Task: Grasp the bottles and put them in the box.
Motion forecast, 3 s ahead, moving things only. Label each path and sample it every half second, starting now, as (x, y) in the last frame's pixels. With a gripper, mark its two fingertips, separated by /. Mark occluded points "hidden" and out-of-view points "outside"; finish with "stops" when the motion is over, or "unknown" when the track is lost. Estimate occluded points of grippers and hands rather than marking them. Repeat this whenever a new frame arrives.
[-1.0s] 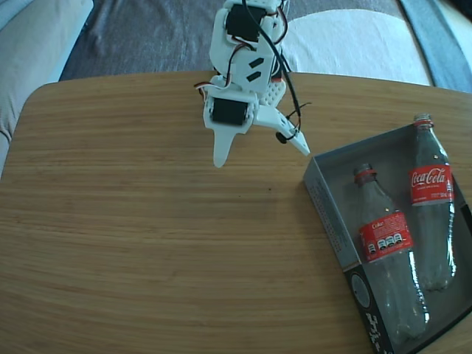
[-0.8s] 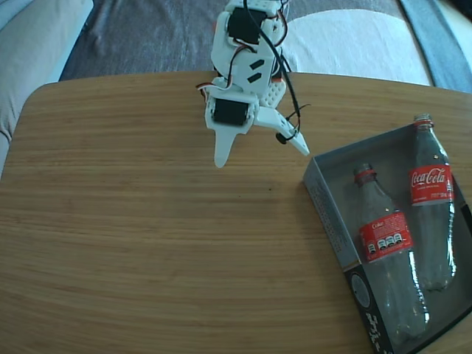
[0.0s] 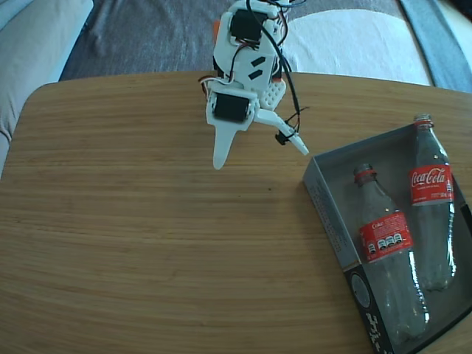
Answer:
gripper: (221, 167)/(221, 167) (222, 168)/(222, 168) (243, 171)/(243, 171) (251, 172)/(251, 172) stops

